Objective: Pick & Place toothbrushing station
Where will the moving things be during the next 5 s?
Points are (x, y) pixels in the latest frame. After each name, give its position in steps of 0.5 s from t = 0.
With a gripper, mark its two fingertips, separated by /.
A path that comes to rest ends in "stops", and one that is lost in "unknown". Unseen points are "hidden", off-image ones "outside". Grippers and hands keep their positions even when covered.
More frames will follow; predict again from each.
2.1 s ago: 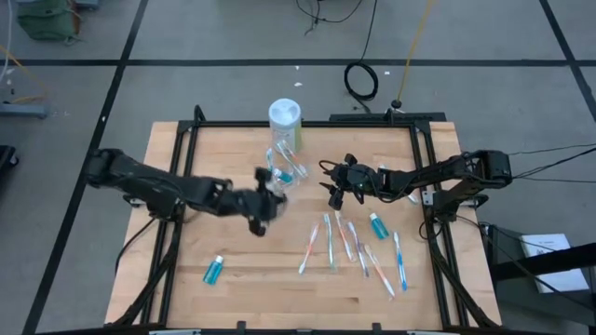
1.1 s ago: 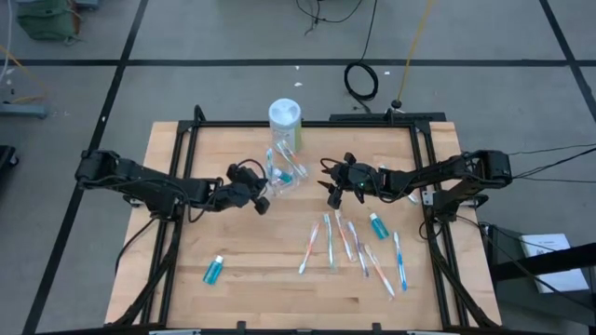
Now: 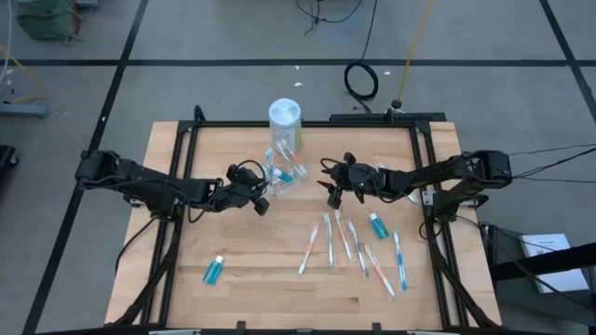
orange and white toothbrush: (308, 248) (308, 248) (308, 248) (308, 248) (308, 248) (308, 248) (304, 244) (290, 219) (288, 170) (289, 156) (290, 158)
robot's left gripper: (266, 180)/(268, 183) (272, 176)/(276, 181) (285, 183)/(287, 188) (286, 199)/(286, 206) (286, 190)/(288, 197) (268, 183)/(269, 191) (250, 205)/(250, 212) (249, 212)/(249, 219) (255, 219)/(255, 226) (260, 218)/(260, 224) (251, 224)/(252, 230)
robot's right gripper: (318, 181)/(321, 172) (316, 191)/(319, 179) (315, 203)/(317, 190) (322, 241)/(319, 229) (312, 260)/(306, 249) (307, 270)/(300, 259) (304, 260)/(302, 258) (283, 224)/(282, 223) (287, 160)/(287, 160) (288, 148)/(288, 148) (289, 155)/(290, 153)

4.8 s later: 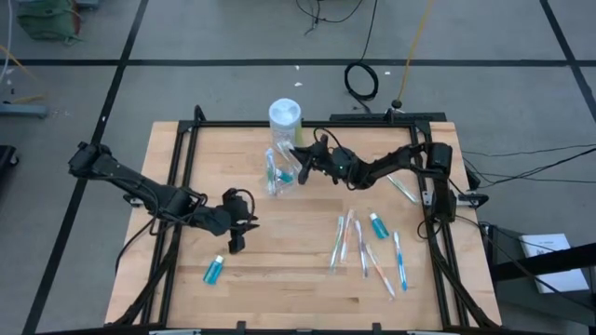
robot's left gripper: (258, 219)/(259, 226) (236, 240)/(239, 246) (216, 250)/(225, 259) (214, 260)/(221, 268) (229, 264)/(232, 267) (279, 203)/(282, 207) (289, 164)/(293, 167) (290, 164)/(295, 167) (289, 162)/(298, 169) (292, 158)/(300, 166) (295, 161)/(303, 169)
robot's right gripper: (290, 150)/(291, 149) (288, 158)/(290, 154) (288, 168)/(292, 157) (302, 176)/(305, 163) (309, 186)/(312, 173) (309, 187)/(312, 174) (310, 182)/(314, 170) (310, 183)/(314, 170) (323, 181)/(328, 170) (371, 172)/(379, 165) (383, 180)/(392, 174)

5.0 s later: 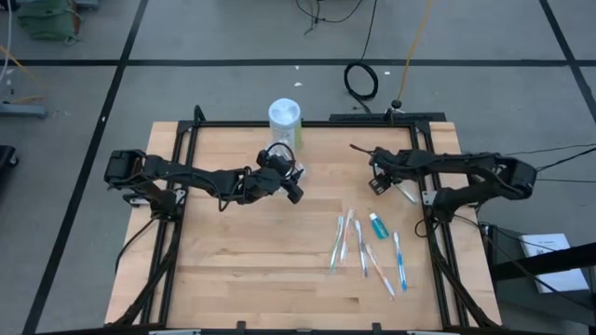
light green toothbrush: (398, 183) (390, 181) (358, 183) (320, 190) (314, 191) (311, 191) (279, 174) (269, 170) stops
robot's left gripper: (295, 161)/(303, 169) (294, 161)/(301, 171) (296, 178)/(301, 189) (314, 189)/(317, 201) (317, 186)/(319, 198) (317, 193)/(317, 194) (281, 176)/(281, 176) (265, 165)/(265, 165) (260, 173)/(261, 175) (259, 172)/(263, 177) (256, 163)/(261, 171)
robot's right gripper: (383, 180)/(392, 174) (384, 175)/(384, 174) (346, 166)/(346, 166) (320, 191)/(320, 191) (313, 192)/(313, 192) (312, 193)/(311, 191) (320, 200)/(320, 190) (323, 201)/(323, 192) (338, 216)/(340, 209) (359, 223)/(363, 217) (392, 245)/(398, 241)

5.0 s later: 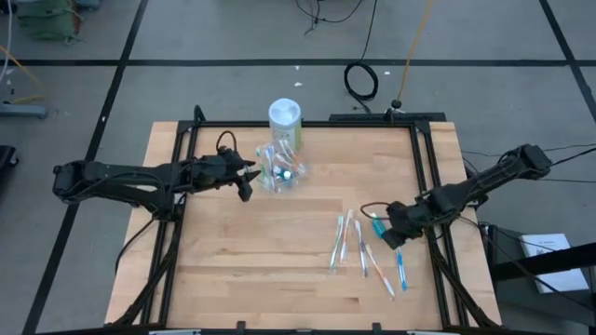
blue and white toothbrush: (399, 261) (399, 261) (402, 260) (385, 253) (364, 245) (330, 195) (308, 162) (304, 160) stops
robot's left gripper: (256, 163)/(261, 171) (255, 164)/(261, 172) (254, 165)/(259, 173) (254, 165)/(259, 173) (254, 165)/(259, 173) (254, 165)/(260, 173) (254, 165)/(260, 173) (254, 165)/(260, 173) (256, 167)/(261, 175) (271, 181)/(274, 190) (254, 162)/(260, 170)
robot's right gripper: (392, 245)/(398, 241) (396, 248)/(404, 244) (397, 248)/(403, 244) (399, 248)/(400, 248) (369, 247)/(369, 246) (325, 184)/(325, 184) (307, 151)/(307, 150) (307, 154)/(307, 153) (307, 159)/(310, 153) (326, 180)/(330, 171) (328, 195)/(331, 185)

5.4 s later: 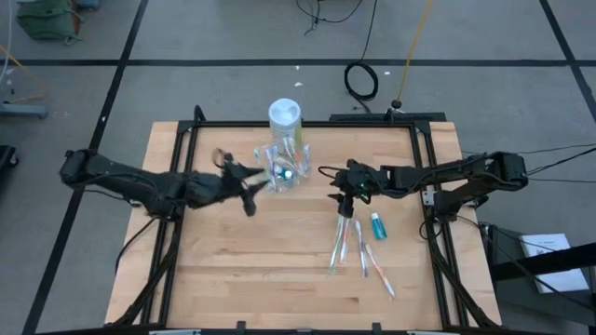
green and white toothbrush: (336, 245) (336, 245) (336, 245) (336, 245) hidden hidden hidden hidden (276, 156) stops
robot's left gripper: (265, 169)/(270, 179) (299, 189)/(304, 198) (323, 209)/(329, 217) (333, 224)/(339, 231) (331, 231)/(334, 236) (316, 212)/(316, 212) (275, 162)/(275, 162) (291, 155)/(291, 155) (276, 153)/(276, 153) (275, 152)/(275, 152) (274, 148)/(274, 148)
robot's right gripper: (328, 195)/(330, 185) (327, 196)/(329, 187) (356, 205)/(358, 196) (366, 207)/(368, 198) (365, 207)/(367, 198) (364, 207)/(367, 198) (362, 206)/(364, 197) (357, 205)/(359, 196) (343, 199)/(344, 189) stops

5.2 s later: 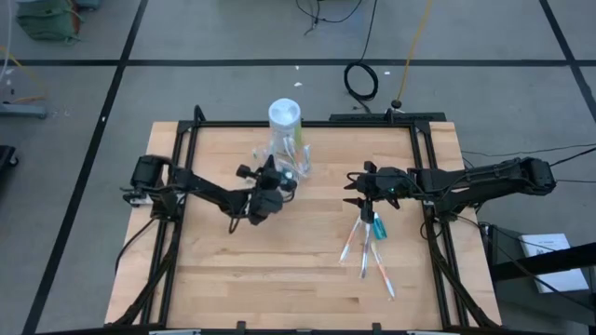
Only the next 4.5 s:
robot's left gripper: (272, 155)/(272, 155) (272, 165)/(272, 165) (279, 165)/(282, 167) (272, 156)/(279, 160) (269, 166)/(275, 172) (270, 170)/(275, 176) (274, 170)/(278, 177) (261, 164)/(265, 172) stops
robot's right gripper: (344, 199)/(345, 189) (343, 199)/(345, 189) (341, 197)/(343, 187) (341, 197)/(342, 187) (341, 198)/(342, 188) (340, 197)/(341, 187) (338, 196)/(340, 187) (326, 216)/(326, 206) (354, 222)/(357, 213) (372, 216)/(379, 210)

